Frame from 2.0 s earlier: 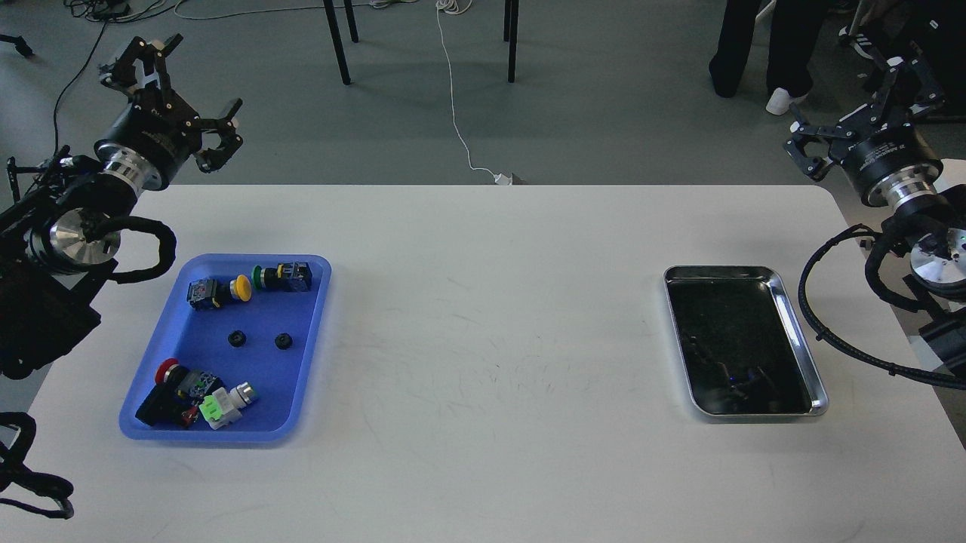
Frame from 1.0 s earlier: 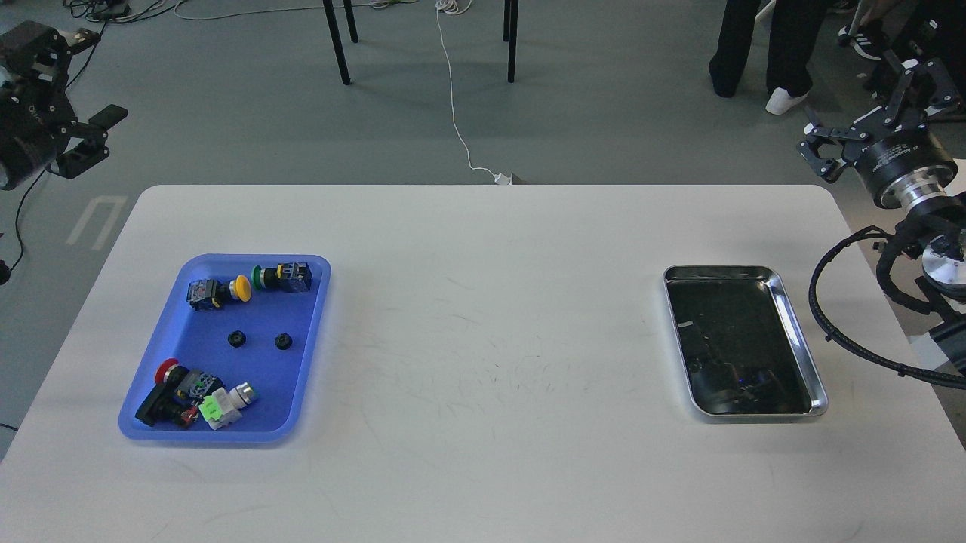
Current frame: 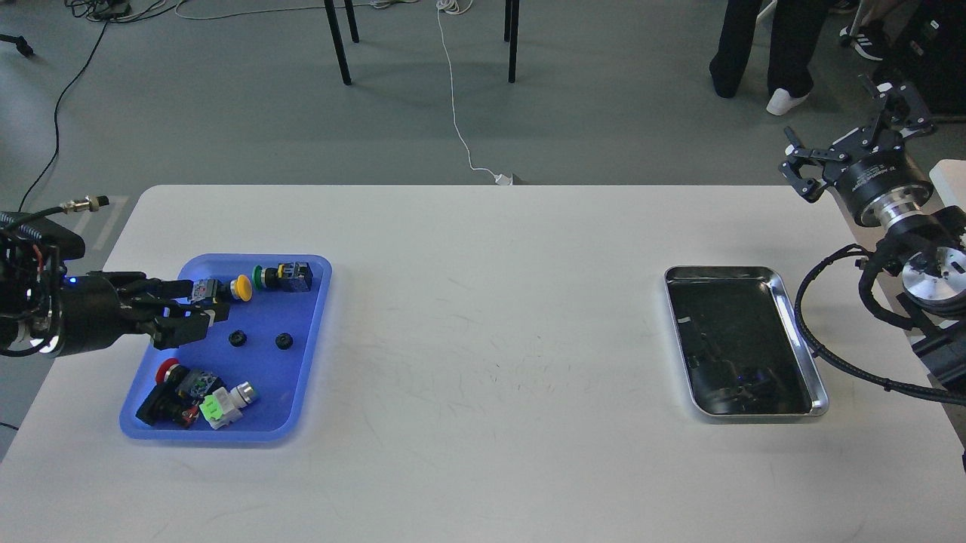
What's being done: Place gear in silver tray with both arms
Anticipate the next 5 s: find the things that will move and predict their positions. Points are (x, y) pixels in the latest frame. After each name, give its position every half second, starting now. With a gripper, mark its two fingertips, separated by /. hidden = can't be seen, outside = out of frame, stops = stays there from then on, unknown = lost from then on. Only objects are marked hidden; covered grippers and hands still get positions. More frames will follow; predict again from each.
small black gear: (237, 338) (237, 338) (237, 338) (239, 338) (241, 338) (242, 330) (343, 276) (474, 306) (554, 332) (540, 332) (533, 335)
robot's left gripper: (225, 306)/(191, 288) (231, 334)/(202, 321) (236, 332)/(211, 321) (252, 337)/(229, 326) (247, 338)/(238, 333) (238, 330)/(232, 328) (328, 263)/(323, 259) (490, 307)/(485, 301) (558, 329)/(553, 322) (544, 329)/(537, 321) (551, 343)/(530, 317)
robot's right gripper: (861, 79)/(791, 126) (859, 79)/(789, 126) (860, 79)/(790, 126) (868, 72)/(796, 120) (868, 70)/(796, 119) (869, 70)/(797, 118) (864, 70)/(793, 119) (905, 75)/(831, 127) (904, 95)/(833, 147) (892, 89)/(824, 143) (885, 89)/(819, 144)

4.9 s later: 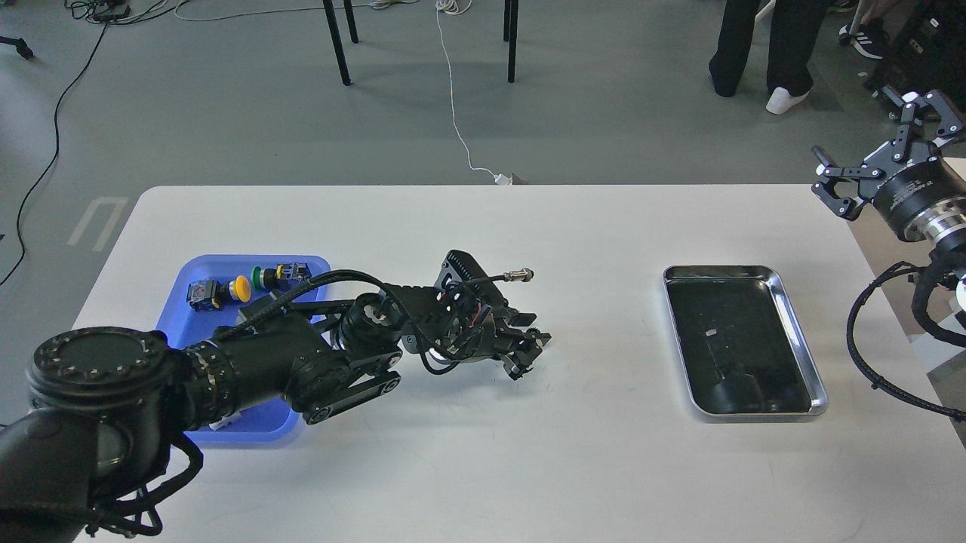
small black gear: (533, 335) (533, 335) (533, 335) (533, 335) (533, 335) (533, 335) (533, 335) (531, 336) (530, 335) (525, 327) (631, 328)
robot's left gripper: (549, 343)/(530, 319) (579, 185)/(535, 189) (255, 12)/(290, 80) (104, 10)/(172, 75) (100, 9)/(169, 74) (103, 23)/(170, 86) (103, 30)/(170, 93) (99, 29)/(165, 92) (96, 34)/(162, 97) (94, 34)/(160, 96) (84, 30)/(152, 93)
robot's right gripper: (885, 89)/(819, 144) (852, 30)/(798, 98) (585, 28)/(613, 82) (453, 249)/(502, 228) (497, 314)/(536, 292) (525, 338)/(557, 319) (519, 339)/(547, 324) (517, 342)/(537, 332) (523, 344)/(537, 337) (522, 337)/(529, 333) (592, 301)/(600, 295)

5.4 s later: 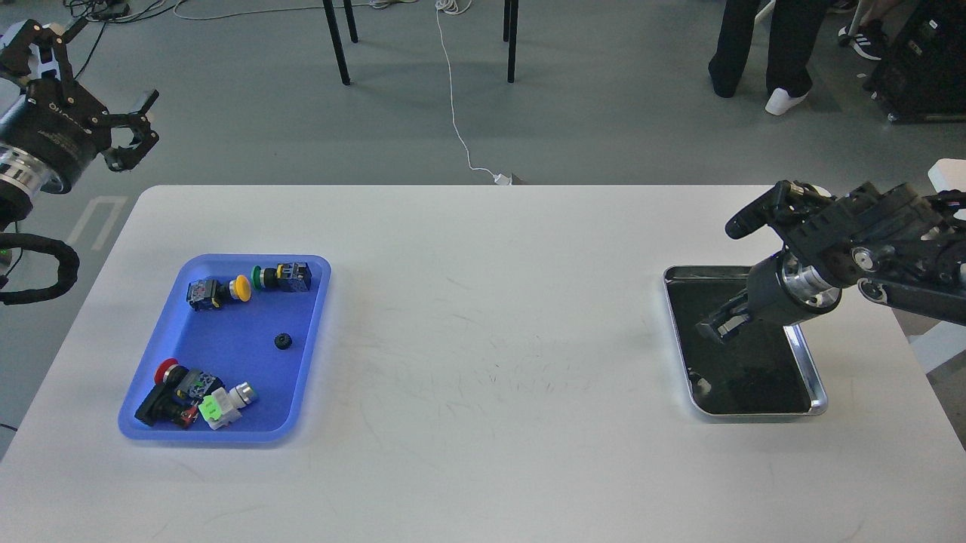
small black gear: (714, 329) (746, 374) stops
robot's left gripper: (77, 27)/(145, 91) (74, 28)/(142, 92) (52, 25)/(121, 91) (199, 84)/(197, 139) (289, 256)/(250, 240) (306, 336)/(288, 307) (284, 341)/(270, 319) (292, 343)/(279, 322) (289, 352)/(277, 333) (289, 349)/(277, 330) (284, 345)/(271, 327)
robot's right gripper: (711, 334)/(719, 328) (740, 384)/(763, 366) (684, 295)/(730, 274) (571, 113)/(597, 152) (658, 87)/(633, 150) (666, 108)/(636, 169) (662, 113)/(631, 174) stops

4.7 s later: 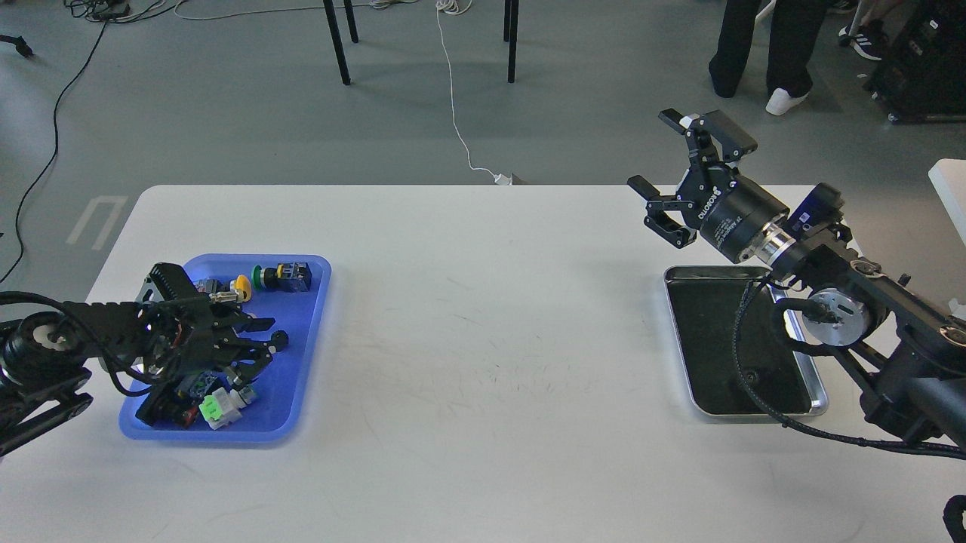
small black gear: (279, 339) (279, 339) (279, 338) (314, 278) (493, 291) (577, 327) (565, 343) (557, 354) (552, 360) stops
robot's left gripper: (285, 346)/(273, 327) (288, 343)/(276, 326) (284, 339)/(278, 332) (310, 283)/(305, 275) (488, 289)/(484, 281) (583, 329)/(578, 321) (565, 369)/(560, 358) (585, 374)/(566, 335) (516, 123)/(483, 149) (252, 14)/(301, 79) (211, 21)/(265, 85)
robot's right gripper: (662, 114)/(632, 175) (661, 114)/(632, 176) (662, 115)/(632, 176) (677, 111)/(645, 173) (808, 151)/(786, 214) (852, 189)/(837, 250) (850, 189)/(836, 249) (849, 188)/(835, 248) (797, 121)/(800, 184) (610, 176)/(653, 200) (509, 328)/(552, 301)

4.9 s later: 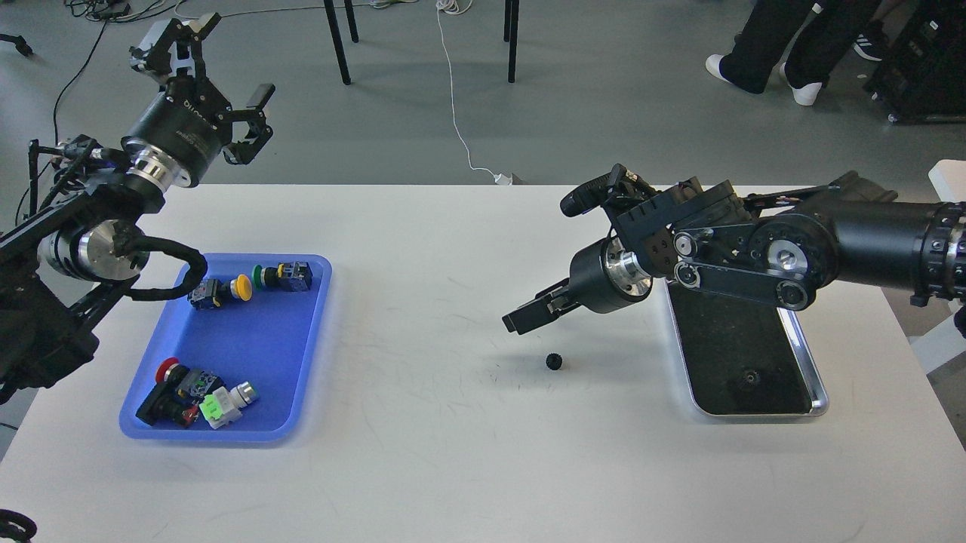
small black gear: (552, 360) (552, 360) (552, 360) (559, 347) (616, 295) (745, 308) (750, 311) (718, 324) stops
robot's left gripper: (210, 21)/(264, 85) (207, 21)/(261, 84) (195, 31)/(249, 94) (186, 31)/(241, 94) (173, 27)/(229, 91) (167, 26)/(225, 89) (164, 26)/(222, 89) (157, 21)/(216, 85) (151, 23)/(209, 89) outside/(181, 49) (109, 43)/(185, 89)
robot's right gripper: (511, 318)/(555, 294) (521, 372)/(556, 338) (539, 376)/(560, 353) (545, 366)/(547, 363) (605, 281)/(608, 279) (732, 303)/(739, 298) (728, 313)/(753, 297) (701, 262)/(750, 244) (669, 50)/(693, 93) outside/(692, 29) outside/(685, 12)

